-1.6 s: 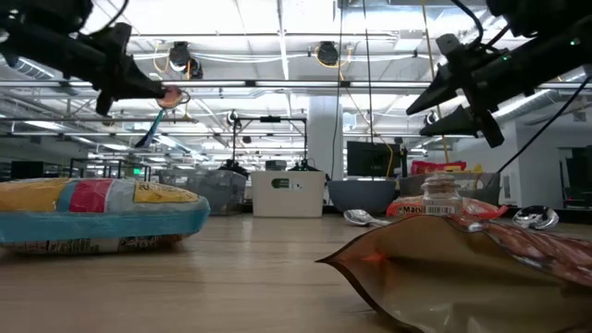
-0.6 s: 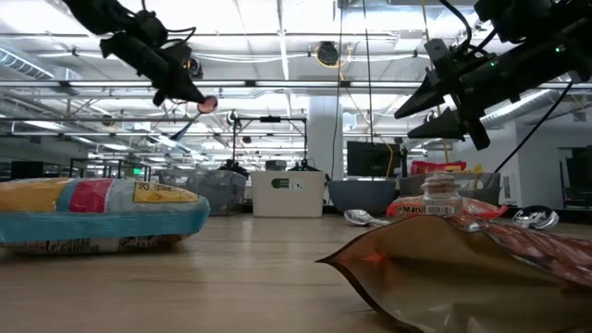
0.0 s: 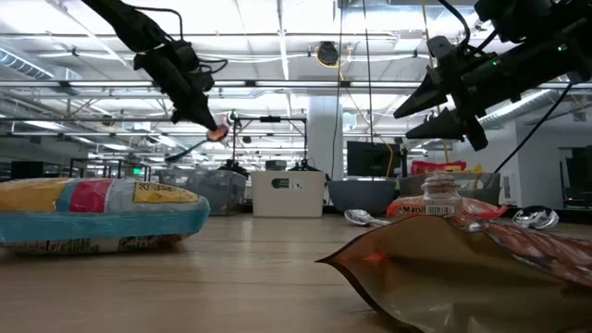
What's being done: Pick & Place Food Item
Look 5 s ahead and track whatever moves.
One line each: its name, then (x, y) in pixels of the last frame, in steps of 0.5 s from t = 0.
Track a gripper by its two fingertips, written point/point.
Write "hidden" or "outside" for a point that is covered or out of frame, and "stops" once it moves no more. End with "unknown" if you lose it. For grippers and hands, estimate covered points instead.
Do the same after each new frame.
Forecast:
blue utensil with pink handle: (201, 142) (204, 153) (205, 164) (204, 176) (204, 182) hidden hidden hidden hidden hidden hidden
robot's left gripper: (218, 128)/(218, 128) (225, 140)/(225, 139) (228, 154)/(228, 154) (228, 168)/(229, 168) (230, 171)/(230, 171) (226, 188)/(227, 188) (231, 181)/(234, 180) (236, 166)/(241, 163) (242, 134)/(247, 130) (251, 110)/(257, 103) (224, 12)/(228, 1)
robot's right gripper: (395, 116)/(406, 135) (395, 119)/(407, 136) (396, 120)/(407, 137) (397, 122)/(409, 139) (399, 128)/(411, 144) (398, 128)/(410, 144) (399, 128)/(411, 144) (399, 130)/(412, 146) (398, 128)/(411, 144) (388, 102)/(398, 123) (388, 102)/(398, 122)

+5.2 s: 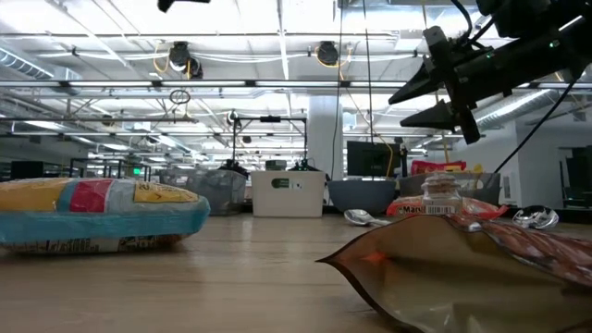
robot's left gripper: outside outside (217, 2)/outside outside outside outside (267, 1)/outside (198, 27)/outside (108, 57)/(113, 26) (74, 111)/(83, 79) outside
robot's right gripper: (389, 103)/(400, 123) (390, 103)/(401, 123) (388, 98)/(396, 122) (396, 83)/(398, 111) (395, 34)/(390, 68) (387, 10)/(382, 45) (405, 36)/(401, 55) (407, 27)/(399, 47) (390, 26)/(381, 50) (401, 44)/(393, 73) (400, 46)/(393, 74)

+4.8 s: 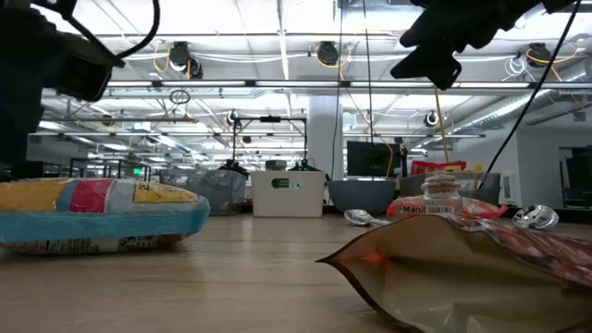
yellow beef ramen packet: (98, 216) (98, 216) (98, 216) (95, 216) (94, 216) (94, 216) (96, 216) (100, 216) (120, 206) (189, 141) (243, 70)
robot's left gripper: (15, 161)/(27, 133) outside (15, 208)/(39, 180) (21, 216)/(47, 191) (30, 220)/(57, 196) (42, 225)/(68, 201) (40, 227)/(64, 203) (58, 211)/(59, 209) (93, 159)/(94, 158) (193, 65)/(193, 64) outside
robot's right gripper: (400, 45)/(393, 74) (400, 46)/(393, 74) (400, 46)/(393, 74) (399, 47)/(392, 74) (395, 51)/(390, 76) (395, 51)/(390, 76) (395, 50)/(390, 76) (395, 51)/(390, 76) (392, 48)/(388, 74) outside/(356, 25) outside/(348, 9)

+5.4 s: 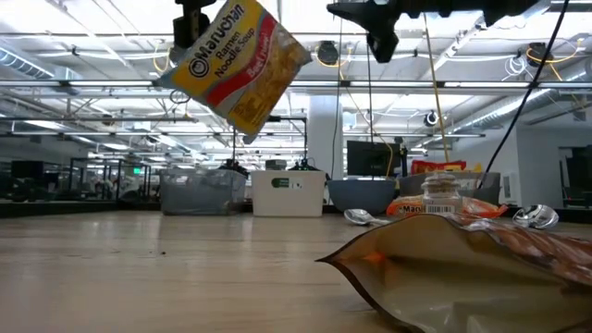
yellow beef ramen packet: (237, 67) (238, 71) (240, 70) (236, 68) (240, 67) (247, 65) (248, 63) (248, 61) (253, 61) (257, 64) (300, 70)
robot's left gripper: outside outside (246, 1)/(246, 1) outside outside outside outside outside outside (261, 3)/outside (255, 26)/outside
robot's right gripper: outside/(328, 8) outside/(287, 15) outside/(271, 28) (275, 8)/(271, 36) (278, 0)/(273, 32) outside/(274, 26) (280, 11)/(275, 38) (277, 19)/(276, 29) (276, 23)/(276, 23) (276, 23)/(276, 23) (297, 27)/(297, 27)

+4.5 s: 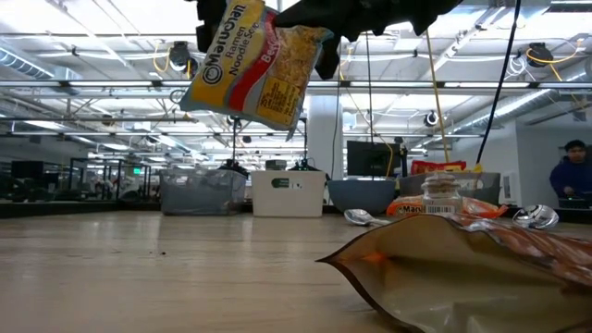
yellow beef ramen packet: (257, 64) (300, 70) (343, 76) (387, 82) (423, 98) (446, 117) (445, 140) (442, 159) (448, 173) stops
robot's left gripper: (261, 3)/outside (255, 26)/outside (221, 26)/(217, 2) (201, 20)/outside (210, 24)/outside (232, 29)/(229, 5) (239, 36)/(236, 10) (240, 34)/(237, 9) (241, 35)/(238, 10) stops
robot's right gripper: (276, 23)/(276, 23) (297, 27)/(297, 27) (342, 22)/(342, 22) (385, 54)/(385, 54) (427, 67)/(427, 67) (442, 89)/(442, 89) (436, 119)/(436, 119) (435, 140)/(435, 140) (441, 161)/(441, 161) (447, 162)/(447, 162) (448, 156)/(454, 156)

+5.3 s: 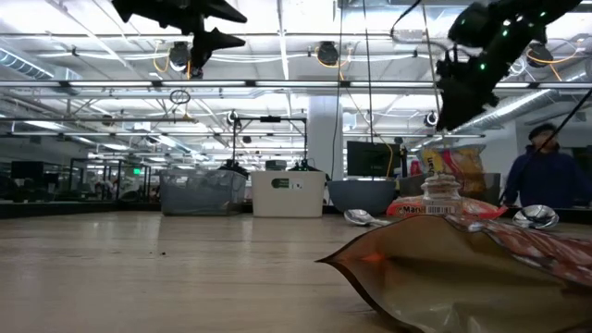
robot's left gripper: (245, 42)/(245, 19) (245, 45)/(246, 24) (240, 39)/(238, 14) (233, 27)/outside (248, 11)/outside outside outside outside outside stops
robot's right gripper: (437, 129)/(448, 130) (401, 33)/(404, 49) (371, 7)/(372, 26) outside/(334, 14) (368, 57)/(366, 76) (487, 101)/(478, 117) (538, 137)/(538, 157) (567, 170)/(568, 186) (551, 206)/(560, 224) (545, 210)/(553, 224) (524, 192)/(530, 202)

